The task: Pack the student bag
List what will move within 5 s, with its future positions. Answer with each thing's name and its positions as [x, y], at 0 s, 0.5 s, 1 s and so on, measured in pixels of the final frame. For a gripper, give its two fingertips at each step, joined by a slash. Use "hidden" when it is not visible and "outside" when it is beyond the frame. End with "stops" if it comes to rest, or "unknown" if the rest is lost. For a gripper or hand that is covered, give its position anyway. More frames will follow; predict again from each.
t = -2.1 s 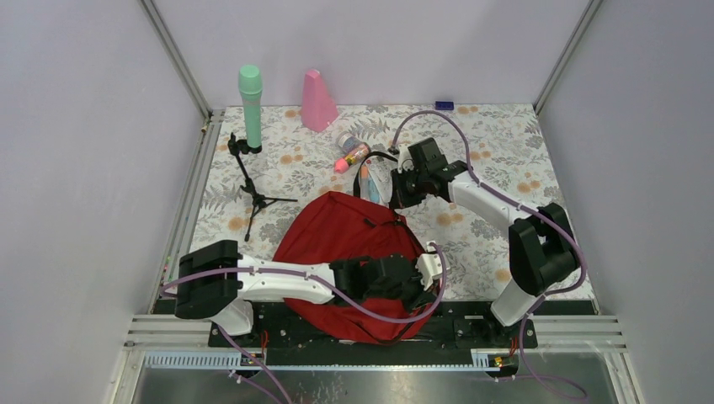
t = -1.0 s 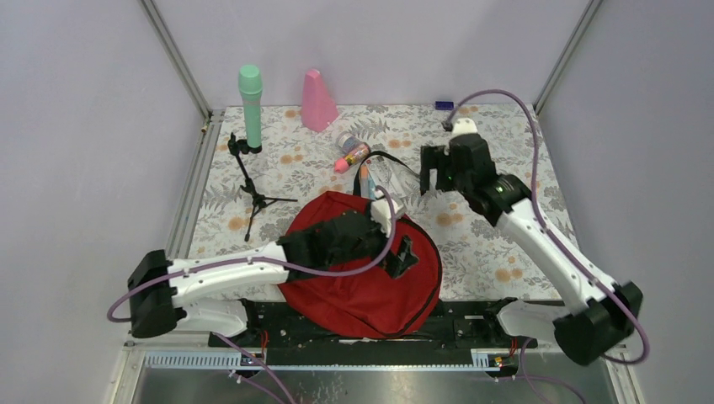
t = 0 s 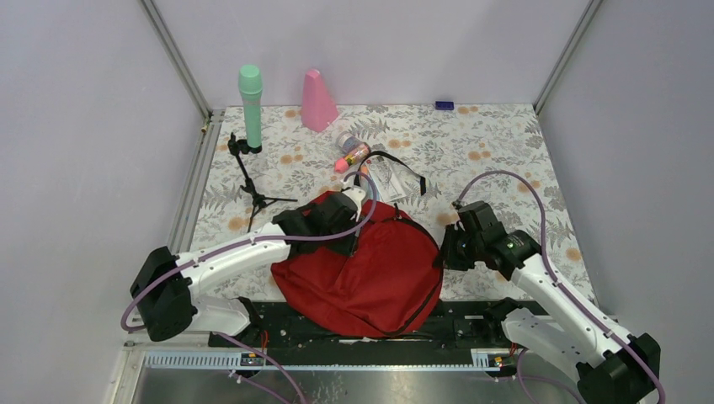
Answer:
red backpack: [357, 264] [377, 262] [404, 259] [421, 258] [419, 258] [422, 256] [451, 239] stops
robot's left gripper: [349, 244]/[357, 247] [380, 260]/[380, 260] [432, 256]/[432, 256] [382, 233]/[410, 246] [344, 223]/[374, 230] [369, 240]/[373, 241] [400, 254]/[406, 255] [381, 232]/[403, 233] [385, 225]/[403, 224] [395, 226]/[400, 226] [398, 226]/[398, 226]
robot's right gripper: [434, 264]/[435, 264] [448, 224]/[448, 224] [455, 191]/[455, 191] [454, 172]/[490, 173] [445, 235]/[475, 242] [436, 250]/[438, 250] [455, 212]/[459, 211] [442, 198]/[466, 199] [407, 217]/[426, 219] [409, 218]/[422, 221] [411, 223]/[412, 223]

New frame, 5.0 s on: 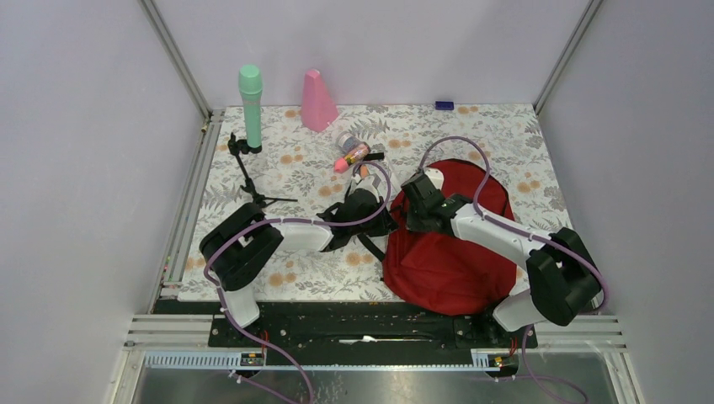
robot's left gripper: [398, 226]/[398, 226] [397, 225]/[397, 225] [395, 223]/[395, 223] [392, 223]/[392, 223] [387, 221]/[387, 221] [385, 219]/[385, 219] [370, 213]/[392, 214] [412, 213]/[436, 229] [411, 220]/[432, 233] [421, 227]/[424, 230] [424, 235]/[424, 235]
robot's right gripper: [411, 223]/[412, 223] [422, 219]/[422, 219] [438, 213]/[438, 213] [457, 216]/[457, 216] [473, 230]/[473, 230] [490, 234]/[490, 234] [475, 226]/[500, 235] [456, 216]/[482, 220] [452, 210]/[475, 214] [458, 211]/[458, 211] [462, 209]/[462, 209]

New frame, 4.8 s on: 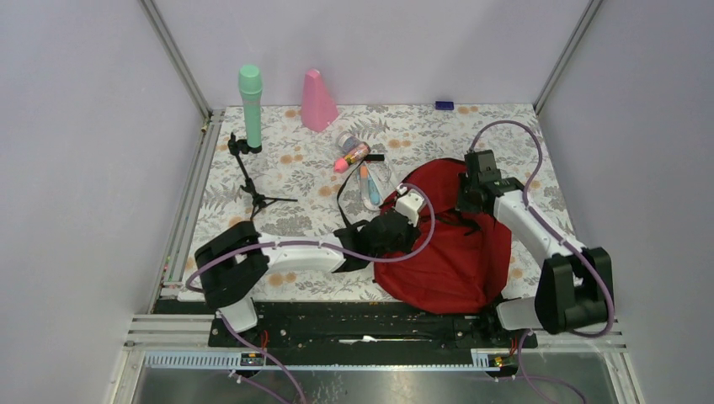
robot's left gripper: [421, 232]/[421, 232] [422, 236]/[425, 238] [393, 207]/[424, 219] [357, 176]/[383, 175] [352, 167]/[368, 165] [355, 174]/[369, 171] [358, 169]/[376, 167] [363, 175]/[377, 174] [357, 174]/[371, 172] [357, 178]/[365, 177] [355, 183]/[360, 183]
robot's right gripper: [462, 207]/[462, 207] [459, 206]/[465, 207] [453, 184]/[482, 188] [457, 176]/[486, 181] [450, 178]/[478, 183] [446, 181]/[472, 186] [443, 183]/[469, 188] [443, 183]/[469, 188] [442, 184]/[467, 189] stops

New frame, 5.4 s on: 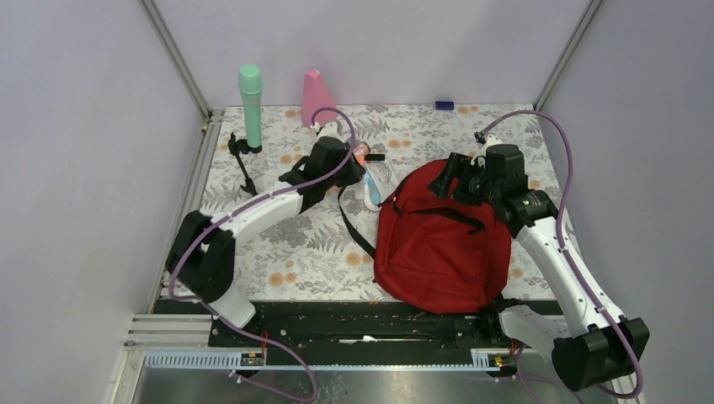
orange-capped highlighter: [364, 173] [386, 203] [395, 211] [406, 213] [429, 203] [455, 192] [447, 197] [442, 205] [441, 215] [440, 220] [440, 221]
robot's left gripper: [359, 172]/[363, 171] [389, 199]/[392, 199] [402, 203]/[405, 204] [403, 204]/[407, 204] [400, 204]/[423, 212] [410, 204]/[433, 217] [398, 212]/[422, 222] [392, 217]/[416, 225] [393, 217]/[417, 225] [390, 214]/[414, 221] [386, 206]/[410, 213]
robot's right gripper: [429, 186]/[450, 191] [399, 189]/[414, 194] [397, 191]/[410, 196] [400, 192]/[404, 194] [442, 176]/[448, 178] [460, 168]/[466, 169] [439, 183]/[444, 182] [436, 192]/[440, 191] [435, 210]/[440, 210] [429, 218]/[436, 218] [428, 211]/[445, 210]

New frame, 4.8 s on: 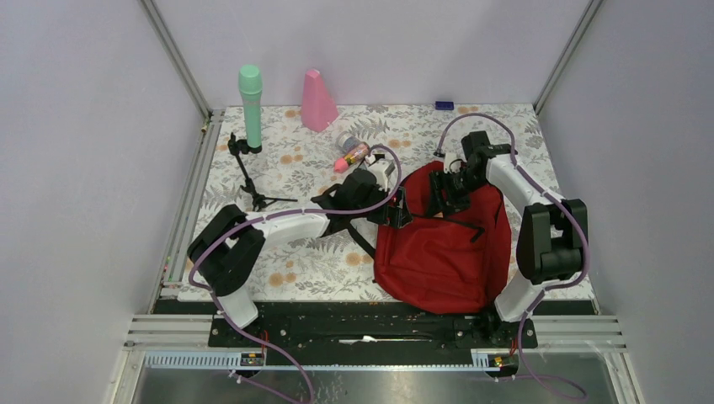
blue correction tape pack: hidden hidden [373, 185] [373, 185] [370, 186] [357, 191] [345, 196] [333, 202] [336, 199] [350, 190] [365, 197]
pink-capped pencil tube: [351, 157] [351, 157] [351, 157] hidden [352, 157] [353, 157] [355, 157] [356, 161] [362, 167] [363, 168] [356, 161]
clear triangle ruler: hidden [385, 180] [385, 180] [385, 180] [384, 181] [378, 186] [373, 192] [364, 198] [362, 203] [361, 205] hidden
robot's left gripper: [388, 211]/[412, 218] [375, 193]/[401, 200] [358, 197]/[382, 195] [362, 183]/[380, 181] [361, 189]/[377, 188] [351, 195]/[361, 194] [344, 200]/[350, 200] [322, 214]/[328, 214] [315, 212]/[322, 212] [345, 196]/[351, 195] [361, 202]/[367, 201]
robot's right gripper: [426, 216]/[440, 216] [434, 202]/[456, 199] [452, 180]/[477, 180] [454, 182]/[479, 182] [456, 181]/[480, 182] [457, 180]/[482, 182] [457, 179]/[481, 182] [455, 179]/[478, 183] [435, 184]/[455, 192] [383, 201]/[399, 204] [370, 199]/[382, 201]

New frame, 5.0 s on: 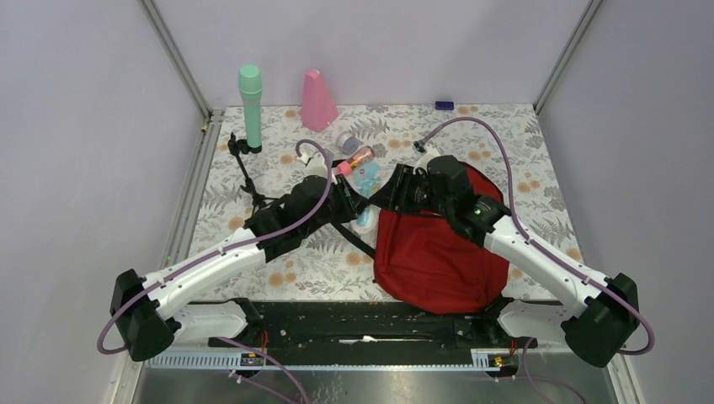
blue correction tape pack: [366, 198] [373, 202] [400, 190] [434, 181] [468, 172] [459, 181] [448, 191] [444, 198] hidden hidden [433, 213]
robot's left gripper: [362, 203]/[367, 201] [368, 207]/[374, 206] [362, 209]/[389, 209] [410, 211]/[430, 230] [427, 201]/[440, 220] [433, 218]/[436, 222] [434, 220]/[434, 220] [434, 216]/[434, 216] [431, 215]/[431, 215] [432, 213]/[432, 213] [418, 194]/[430, 211]
robot's right gripper: [370, 199]/[381, 201] [378, 196]/[381, 196] [409, 182]/[409, 182] [476, 166]/[476, 166] [477, 166]/[477, 166] [458, 176]/[458, 176] [450, 183]/[450, 183] [440, 195]/[440, 195] [431, 212]/[431, 212] [437, 220]/[437, 220] [434, 221]/[444, 217]

